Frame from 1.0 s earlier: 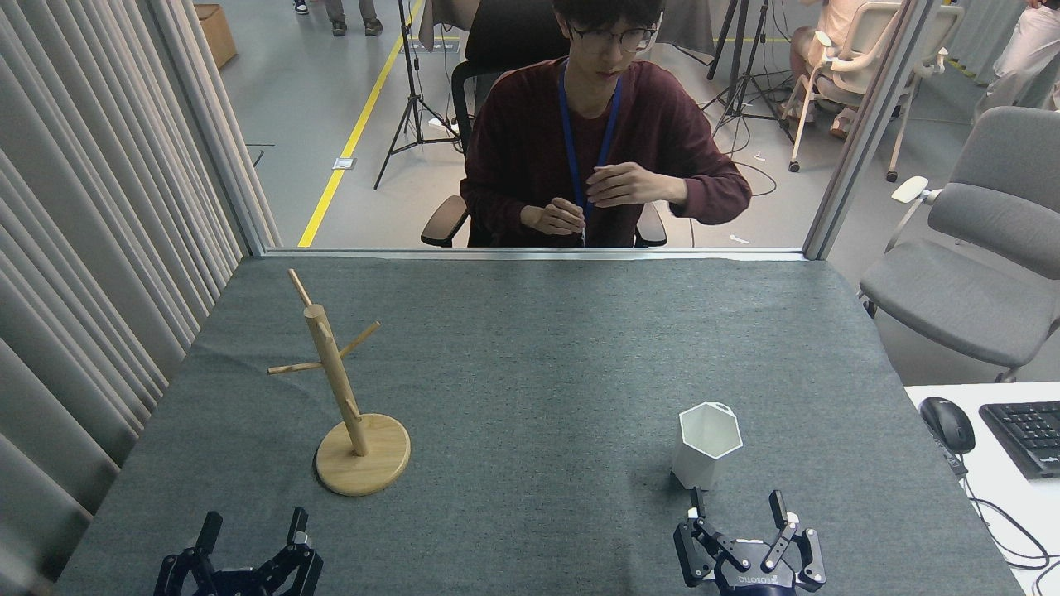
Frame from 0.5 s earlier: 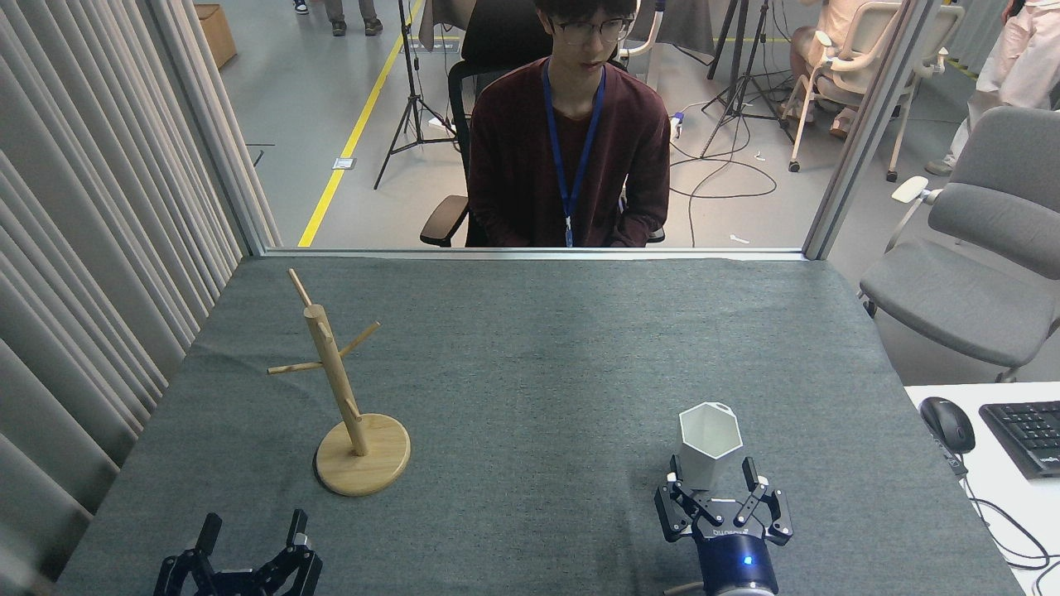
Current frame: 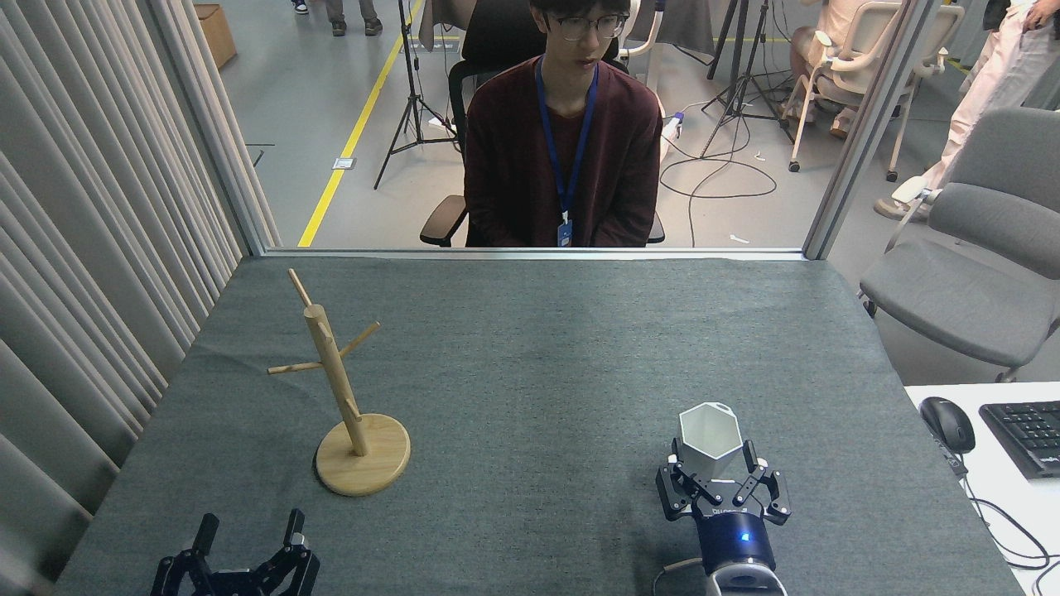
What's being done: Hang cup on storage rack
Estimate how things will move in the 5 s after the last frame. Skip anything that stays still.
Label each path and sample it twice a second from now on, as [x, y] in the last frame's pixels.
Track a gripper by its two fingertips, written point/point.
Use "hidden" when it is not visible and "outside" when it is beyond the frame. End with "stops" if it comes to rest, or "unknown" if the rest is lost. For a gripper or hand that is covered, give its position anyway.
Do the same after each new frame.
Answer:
white hexagonal cup: [704, 444] [704, 444] [677, 420] [596, 360] [537, 393] [513, 417] [497, 425] [488, 426] [486, 421] [479, 428] [400, 447]
robot's left gripper: [216, 514]/[295, 508] [216, 510]/[295, 504] [216, 506]/[295, 500] [382, 466]/[451, 491] [438, 446]/[502, 481] [450, 427]/[513, 464] [467, 418]/[530, 457] [479, 409]/[525, 438] [481, 399]/[521, 423] [480, 410]/[519, 434] [420, 424]/[462, 441]
robot's right gripper: [741, 441]/[677, 441] [742, 429]/[679, 428] [723, 424]/[689, 424] [629, 311]/[590, 315] [538, 378]/[496, 391] [519, 395]/[478, 410] [503, 400]/[461, 417] [488, 410]/[446, 429] [510, 412]/[434, 445] [550, 368]/[468, 391] [719, 448]/[652, 438]

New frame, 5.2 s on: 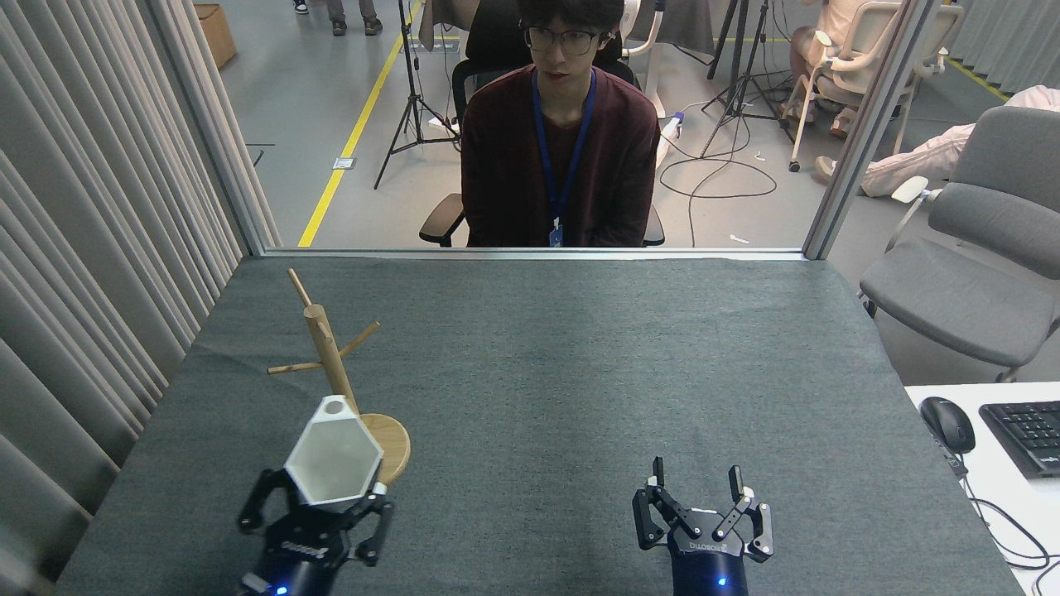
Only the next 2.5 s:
white hexagonal cup: [335, 457] [241, 419] [266, 403] [297, 394] [296, 402] [303, 408]
robot's left gripper: [320, 439]/[366, 450] [210, 398]/[257, 411] [237, 381]/[280, 396] [261, 376]/[328, 400] [250, 404]/[319, 429] [234, 447]/[313, 459]

